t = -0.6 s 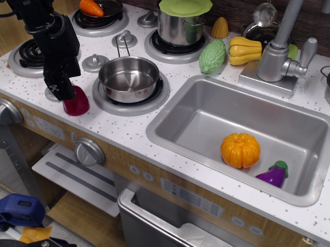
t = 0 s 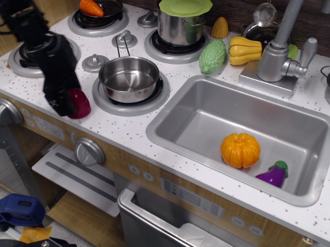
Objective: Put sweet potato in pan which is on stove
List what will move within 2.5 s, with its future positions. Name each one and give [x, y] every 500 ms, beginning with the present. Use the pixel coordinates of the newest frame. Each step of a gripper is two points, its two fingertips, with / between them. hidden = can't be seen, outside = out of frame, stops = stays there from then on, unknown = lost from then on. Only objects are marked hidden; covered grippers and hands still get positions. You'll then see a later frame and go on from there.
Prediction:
dark red toy sweet potato: [76, 104] [77, 102] [81, 100] [88, 82] [104, 68] [119, 60]
black robot gripper: [69, 113]/[77, 91] [72, 116]/[80, 91] [77, 115]/[84, 94] [84, 96]/[90, 76] [100, 83]/[105, 63] [115, 76]/[120, 56]

